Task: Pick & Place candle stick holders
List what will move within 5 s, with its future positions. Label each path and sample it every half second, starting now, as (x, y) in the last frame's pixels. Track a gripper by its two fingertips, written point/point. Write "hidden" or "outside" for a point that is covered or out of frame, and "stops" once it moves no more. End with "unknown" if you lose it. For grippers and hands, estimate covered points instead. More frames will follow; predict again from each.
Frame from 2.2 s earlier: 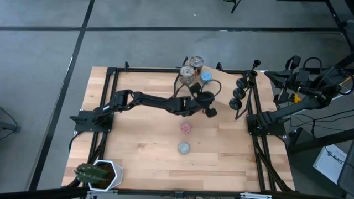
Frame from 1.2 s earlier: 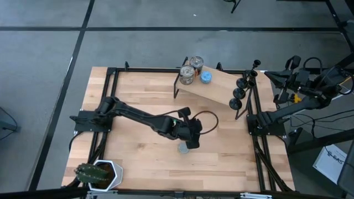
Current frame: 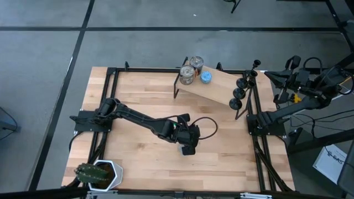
robot's left gripper: (195, 133)/(195, 134) (195, 134)/(195, 134) (195, 135)/(195, 135) (195, 135)/(195, 136) (194, 138)/(194, 139) (188, 129)/(191, 138) (185, 124)/(191, 135) (188, 121)/(194, 131) (187, 121)/(194, 131) (185, 123)/(193, 132) (184, 123)/(191, 131)

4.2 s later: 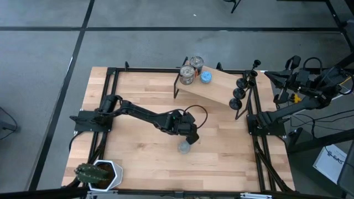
robot's left gripper: (187, 121)/(195, 131) (184, 123)/(192, 131) (184, 124)/(191, 132) (183, 126)/(189, 134) (182, 124)/(189, 132) (187, 124)/(193, 133) (183, 124)/(188, 133) (190, 125)/(195, 134) (193, 125)/(199, 135) (193, 126)/(200, 137) (191, 125)/(197, 136)

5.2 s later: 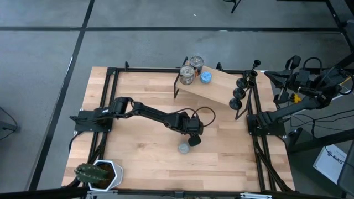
pink candle holder: hidden hidden hidden hidden (215, 98) (215, 93) (216, 90) (217, 89) (217, 89) (215, 86) (213, 83)
robot's left gripper: (191, 125)/(197, 136) (192, 126)/(196, 134) (195, 126)/(200, 134) (208, 117)/(212, 126) (213, 94)/(218, 103) (212, 83)/(218, 92) (214, 85)/(220, 93) (213, 84)/(220, 94) (221, 90)/(225, 101) (220, 97)/(220, 98) (218, 91)/(218, 91)

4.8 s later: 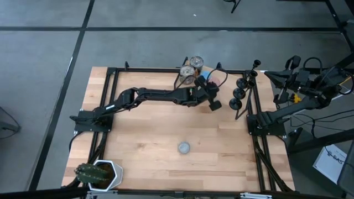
robot's left gripper: (216, 89)/(216, 89) (220, 101)/(220, 101) (210, 126)/(210, 126) (205, 138)/(205, 138) (197, 147)/(197, 148) (196, 147)/(196, 153) (196, 150)/(194, 158) (195, 151)/(194, 159) (194, 149)/(194, 161) (194, 146)/(195, 161) (194, 146)/(195, 161)

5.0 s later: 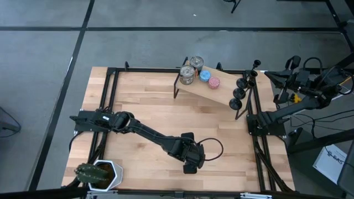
robot's left gripper: (194, 146)/(195, 161) (193, 146)/(194, 161) (184, 142)/(185, 156) (185, 140)/(186, 154) (183, 141)/(183, 155) (183, 142)/(184, 153) (185, 139)/(186, 150) (198, 132)/(199, 143) (208, 113)/(209, 124) (210, 99)/(213, 110) (206, 87)/(211, 97)

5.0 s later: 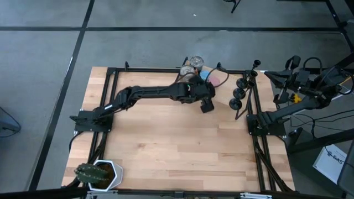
robot's left gripper: (206, 87)/(211, 97) (204, 86)/(209, 96) (204, 85)/(208, 96) (204, 84)/(207, 95) (203, 84)/(206, 95) (203, 83)/(206, 94) (203, 82)/(206, 94) (202, 80)/(206, 93) (203, 82)/(206, 95) (202, 90)/(203, 101) (197, 103)/(197, 110)

